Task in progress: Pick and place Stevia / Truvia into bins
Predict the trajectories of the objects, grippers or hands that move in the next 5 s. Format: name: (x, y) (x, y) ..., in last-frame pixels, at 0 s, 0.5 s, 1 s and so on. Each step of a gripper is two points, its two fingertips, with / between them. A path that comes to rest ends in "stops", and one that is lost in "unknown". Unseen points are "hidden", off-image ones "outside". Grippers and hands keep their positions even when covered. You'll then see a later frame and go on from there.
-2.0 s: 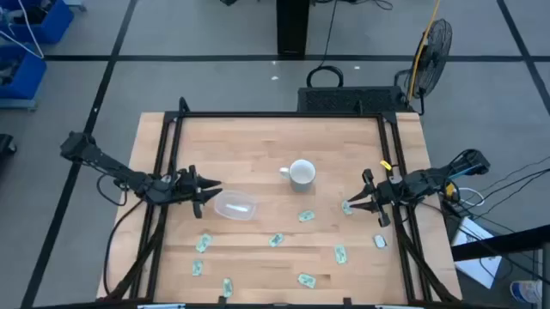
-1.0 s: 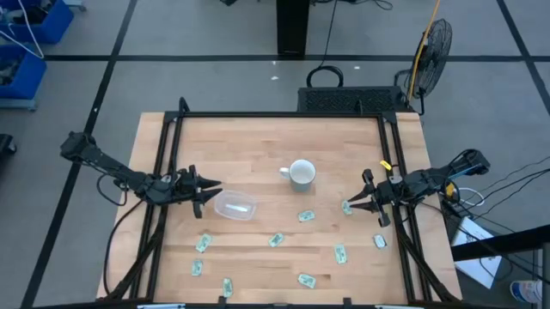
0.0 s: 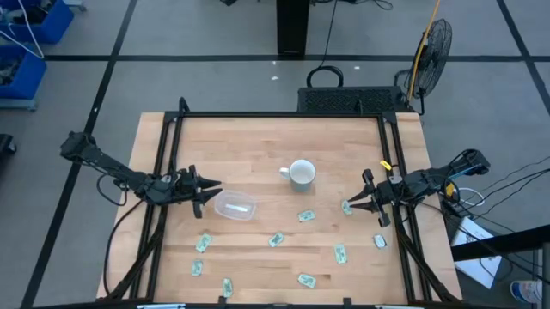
robot's left gripper: (221, 183)/(222, 190) (221, 183)/(222, 190) (221, 183)/(222, 190) (221, 183)/(222, 190) (220, 181)/(222, 187) (218, 177)/(221, 183) (217, 172)/(219, 178) (212, 152)/(215, 160) (216, 155)/(220, 162) stops
robot's right gripper: (350, 206)/(349, 202) (350, 206)/(349, 202) (350, 206)/(349, 202) (350, 206)/(349, 202) (350, 206)/(349, 202) (353, 202)/(352, 198) (349, 174)/(350, 170) (336, 174)/(337, 170) (344, 198)/(345, 195) (343, 203)/(345, 196) (344, 206)/(345, 201)

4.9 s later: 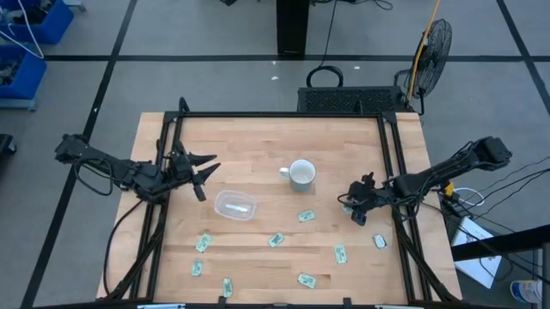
green sweetener packet: (347, 207) (338, 211) (309, 206) (249, 200) (241, 203) (245, 205) stops
robot's left gripper: (218, 156)/(221, 163) (218, 156)/(221, 163) (216, 154)/(220, 161) (216, 149)/(220, 156) (216, 150)/(220, 156) (224, 189)/(224, 196) (200, 213)/(201, 219) (203, 229)/(203, 236) (203, 230)/(204, 237) (201, 236)/(201, 236) (205, 235)/(205, 235)
robot's right gripper: (345, 206)/(347, 200) (336, 208)/(336, 208) (309, 203)/(309, 203) (251, 197)/(251, 197) (243, 201)/(243, 200) (244, 203)/(244, 198) (240, 206)/(240, 200) (241, 206)/(241, 200) (244, 212)/(243, 206) stops

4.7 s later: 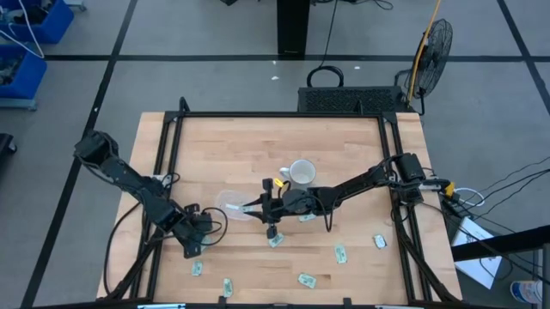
green sweetener packet: (204, 243) (213, 230) (222, 217) (231, 203) stops
green sweetener packet: (306, 215) (306, 215) (306, 215) (306, 215) (306, 215) (306, 215) (306, 215) (306, 215) (305, 215) (296, 214) (261, 208)
robot's left gripper: (202, 237)/(202, 237) (215, 226)/(215, 226) (226, 197)/(226, 197) (227, 194)/(227, 195) (242, 192)/(242, 198) (247, 192)/(248, 198) (248, 188)/(248, 195) (248, 185)/(249, 191) (248, 185)/(249, 191) (248, 183)/(249, 190) (231, 160)/(233, 167)
robot's right gripper: (244, 212)/(244, 206) (244, 212)/(244, 206) (244, 212)/(244, 206) (248, 213)/(247, 208) (287, 213)/(285, 207) (302, 223)/(301, 213) (305, 222)/(303, 211) (302, 221)/(302, 210) (302, 220)/(302, 213) (294, 218)/(293, 215) (251, 212)/(250, 207)

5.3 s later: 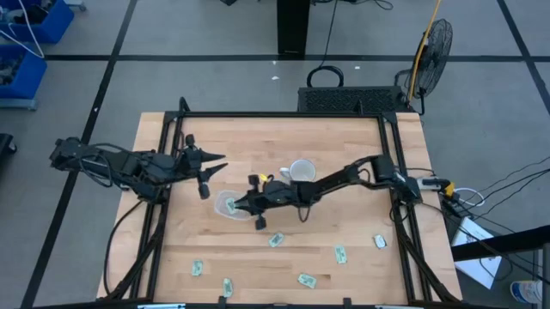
green sweetener packet: (197, 268) (197, 268) (197, 268) (197, 268) (197, 268) hidden hidden (198, 268) (200, 264) (203, 260) (206, 256)
robot's left gripper: (226, 156)/(228, 163) (223, 160)/(225, 166) (224, 160)/(226, 166) (215, 213)/(213, 219) (196, 253)/(195, 259) (198, 263)/(198, 269) (199, 262)/(199, 268) (197, 254)/(198, 260) (193, 257)/(194, 264) (194, 258)/(194, 259) (209, 246)/(209, 246)
robot's right gripper: (234, 208)/(234, 204) (236, 207)/(235, 203) (235, 212)/(233, 202) (247, 217)/(244, 208) (273, 200)/(272, 191) (284, 193)/(284, 183) (283, 186)/(284, 176) stops

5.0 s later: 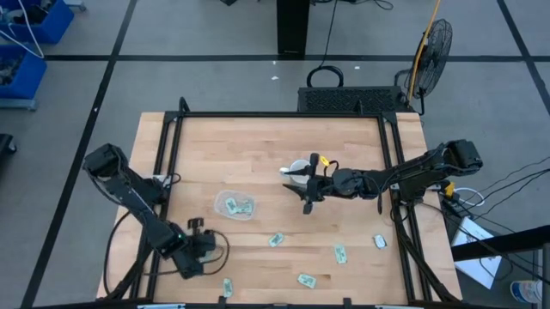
green sweetener packet: (206, 256) (227, 224) (240, 205) stops
white sweetener packet: (379, 241) (379, 241) (379, 241) (379, 241) (379, 241) (379, 241) hidden hidden hidden (352, 248) (290, 213)
robot's left gripper: (209, 246)/(209, 246) (227, 204)/(227, 205) (225, 197)/(225, 198) (225, 196)/(225, 198) (226, 195)/(227, 199) (248, 193)/(248, 197) (253, 188)/(253, 193) (253, 187)/(253, 191) (253, 187)/(253, 191) (253, 190)/(253, 194) (234, 179)/(235, 184)
robot's right gripper: (283, 183)/(284, 173) (283, 183)/(284, 173) (284, 185)/(285, 176) (284, 186)/(285, 176) (286, 195)/(286, 185) (325, 215)/(325, 206) (372, 242)/(375, 234) (381, 239)/(382, 231) (380, 239)/(381, 233) (352, 246)/(352, 245) (290, 210)/(290, 209)

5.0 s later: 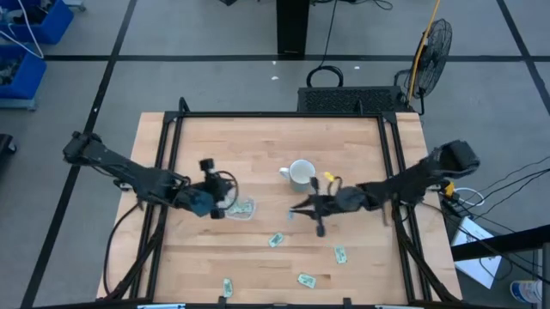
white sweetener packet: (290, 213) (251, 202) (242, 204) (238, 201) stops
green sweetener packet: (227, 287) (227, 287) (227, 287) (227, 287) (227, 287) (227, 287) (227, 287) (227, 288) (228, 288) (221, 267) (222, 209)
robot's left gripper: (234, 179)/(235, 184) (222, 170)/(223, 174) (222, 173)/(224, 177) (222, 173)/(224, 177) (228, 220)/(227, 224) (226, 264)/(226, 268) (222, 276)/(222, 283) (224, 274)/(224, 282) (223, 280)/(223, 286) (220, 275)/(220, 275) (215, 205)/(215, 205)
robot's right gripper: (290, 210)/(290, 209) (247, 198)/(247, 196) (243, 203)/(242, 200) (244, 207)/(243, 200) (279, 208)/(278, 201) (290, 189)/(291, 181) (290, 167)/(293, 159) (289, 169)/(291, 160) stops

